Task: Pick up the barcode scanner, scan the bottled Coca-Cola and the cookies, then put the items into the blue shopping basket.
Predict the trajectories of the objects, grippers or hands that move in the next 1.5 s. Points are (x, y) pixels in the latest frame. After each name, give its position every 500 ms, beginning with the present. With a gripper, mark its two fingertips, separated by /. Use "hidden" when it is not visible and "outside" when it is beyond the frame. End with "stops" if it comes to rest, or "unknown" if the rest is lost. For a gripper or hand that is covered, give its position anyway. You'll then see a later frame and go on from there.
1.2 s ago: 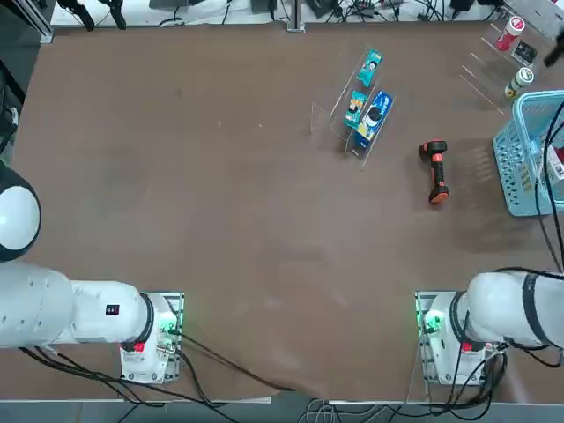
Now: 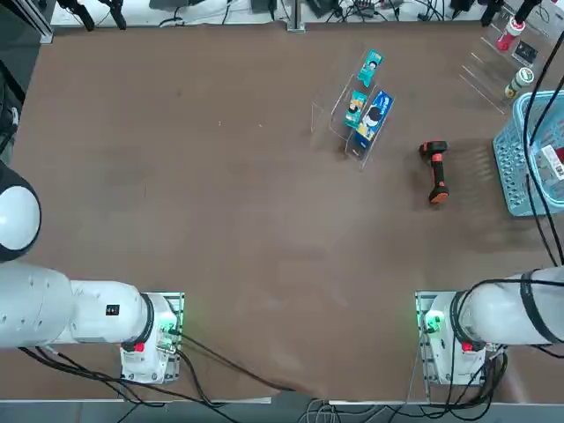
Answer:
right gripper: (485, 24)/(516, 23) (474, 20)/(507, 19) (467, 14)/(501, 14) (464, 19)/(498, 19)

